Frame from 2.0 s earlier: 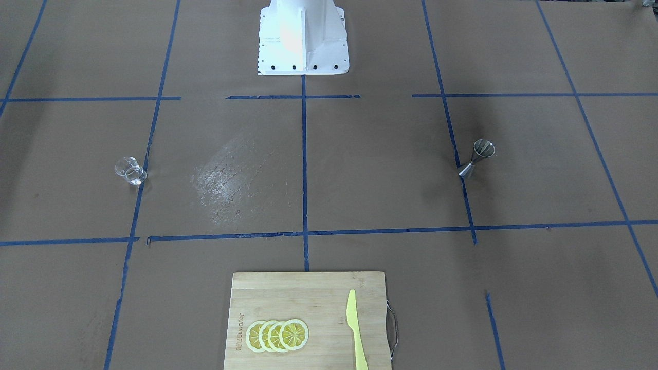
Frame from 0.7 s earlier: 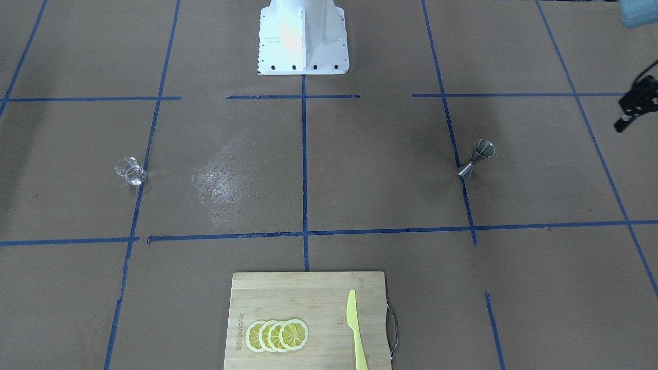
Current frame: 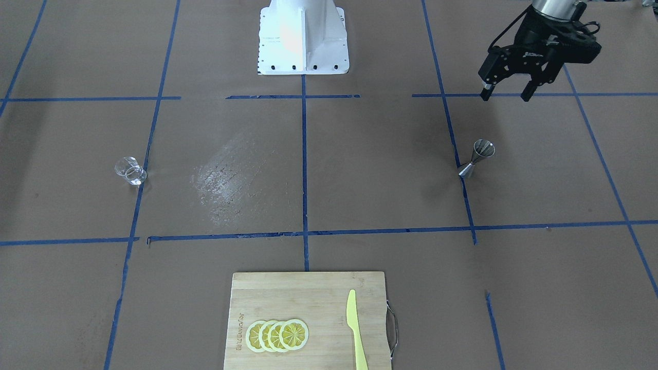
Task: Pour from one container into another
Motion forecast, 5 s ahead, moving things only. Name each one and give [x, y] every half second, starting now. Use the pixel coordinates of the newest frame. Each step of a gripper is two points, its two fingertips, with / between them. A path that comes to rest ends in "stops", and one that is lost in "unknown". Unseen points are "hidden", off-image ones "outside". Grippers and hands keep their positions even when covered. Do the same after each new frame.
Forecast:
robot's left gripper: [525, 102]/[487, 100] [501, 99]/[469, 100] [500, 114]/[468, 117] [487, 130]/[456, 134] [488, 144]/[454, 149] [477, 155]/[444, 160] [480, 156]/[448, 161] [480, 159]/[449, 164] [485, 162]/[455, 168] [492, 168]/[465, 174] [489, 171]/[463, 177]

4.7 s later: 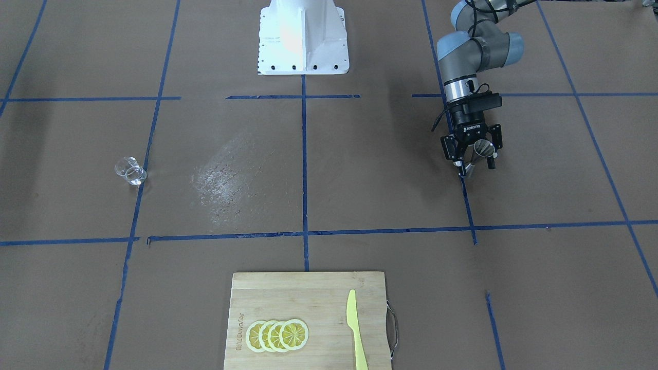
steel jigger: [477, 158] [477, 158] [477, 158] [476, 157] [472, 150] [468, 143] [462, 137] [446, 133] [429, 129] [413, 126] [406, 127]
robot's left gripper: [491, 170]/[464, 176] [488, 171]/[463, 177] [488, 171]/[463, 177] [487, 172]/[465, 177] [483, 174]/[472, 177] [478, 169]/[470, 170] [459, 157]/[451, 158] [432, 154]/[424, 154] [422, 152]/[413, 151] [410, 149]/[401, 148] [395, 152]/[387, 150]
robot's right gripper: outside outside outside outside [21, 116]/outside [64, 119]/[28, 116] [82, 120]/[46, 121] [98, 119]/[59, 121] [103, 116]/[63, 120] [124, 126]/[83, 129] [141, 139]/[101, 142]

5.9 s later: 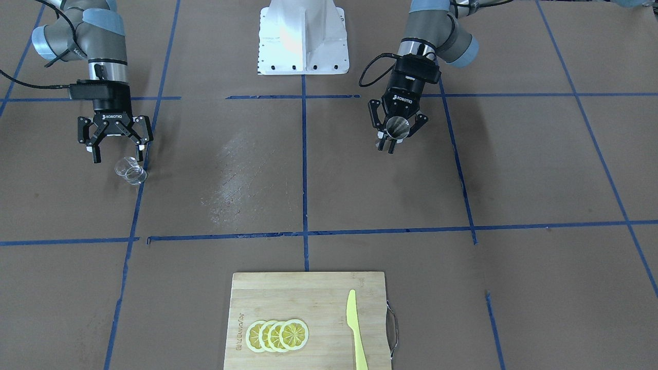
steel jigger: [395, 131] [395, 131] [395, 131] [395, 131] [394, 130] [393, 130] [384, 129] [355, 126] [338, 125] [326, 125] [314, 125]
clear glass cup: [131, 171] [132, 170] [133, 169] [134, 169] [134, 165] [135, 161] [148, 149] [184, 138] [213, 131] [238, 125] [259, 120]
robot's left gripper: [388, 154]/[380, 151] [388, 154]/[380, 151] [388, 154]/[380, 151] [389, 154]/[380, 151] [388, 154]/[380, 151] [386, 153]/[378, 151] [376, 152]/[368, 149] [347, 150]/[339, 147] [332, 145]/[325, 141] [320, 146]/[313, 142] [310, 147]/[303, 143]
robot's right gripper: [140, 162]/[101, 164] [146, 168]/[107, 170] [155, 176]/[117, 177] [154, 178]/[121, 179] [149, 180]/[126, 181] [149, 171]/[128, 172] [166, 157]/[143, 161] [201, 148]/[178, 154] [248, 137]/[227, 143] [269, 131]/[251, 137] [274, 129]/[258, 136]

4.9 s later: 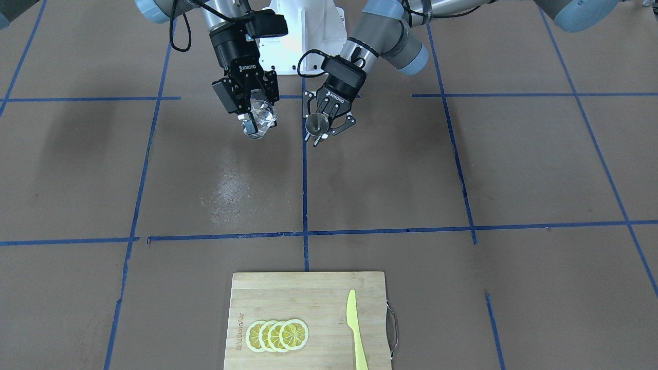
steel jigger: [317, 125] [307, 125] [297, 125] [292, 126] [291, 126] [290, 126] [289, 127] stops
robot's left gripper: [313, 146]/[306, 141] [300, 149]/[293, 145] [289, 146]/[282, 141] [287, 147]/[280, 142] [288, 148]/[280, 143] [286, 147]/[279, 142] [285, 146]/[278, 142] stops

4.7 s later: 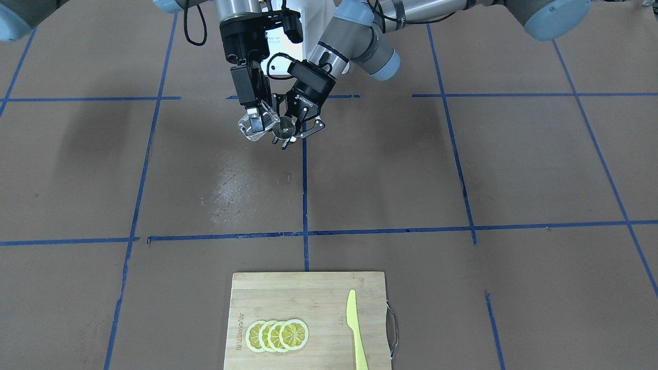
steel jigger: [285, 127] [284, 127] [284, 127] [284, 126] [285, 127] [294, 131] [325, 143] [385, 158] [441, 170] [476, 166] [511, 162]
clear glass cup: [259, 121] [260, 119] [261, 117] [262, 114] [250, 111] [231, 107] [195, 107] [162, 120] [132, 132] [120, 136] [107, 140]
robot's left gripper: [280, 148]/[274, 144] [280, 148]/[273, 143] [280, 147]/[273, 143] [280, 147]/[273, 142] [281, 146]/[274, 141] [286, 152]/[279, 147] [315, 164]/[308, 159] [369, 183]/[361, 179] [436, 194]/[427, 192] [499, 193]/[491, 193] [513, 184]/[505, 185]
robot's right gripper: [269, 135]/[262, 135] [272, 132]/[265, 132] [276, 129]/[266, 130] [277, 127]/[264, 128] [265, 127]/[247, 128] [245, 123]/[217, 125] [214, 123]/[183, 126] [179, 140]/[151, 141] [144, 151]/[118, 150] [125, 156]/[99, 153] [121, 157]/[96, 154]

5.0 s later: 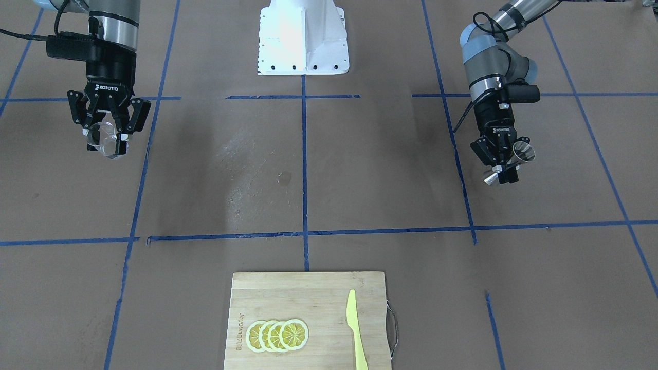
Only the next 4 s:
steel jigger: [512, 161] [507, 161] [502, 161] [498, 159] [493, 157] [489, 155] [486, 154] stops
robot's left gripper: [513, 184]/[505, 184] [506, 179]/[499, 180] [503, 180]/[495, 180] [502, 182]/[495, 183] [501, 178]/[494, 179] [491, 174]/[484, 174] [486, 172]/[479, 173] stops
robot's right gripper: [120, 157]/[96, 154] [97, 160]/[75, 158] [116, 157]/[94, 156] [125, 155]/[103, 154] stops

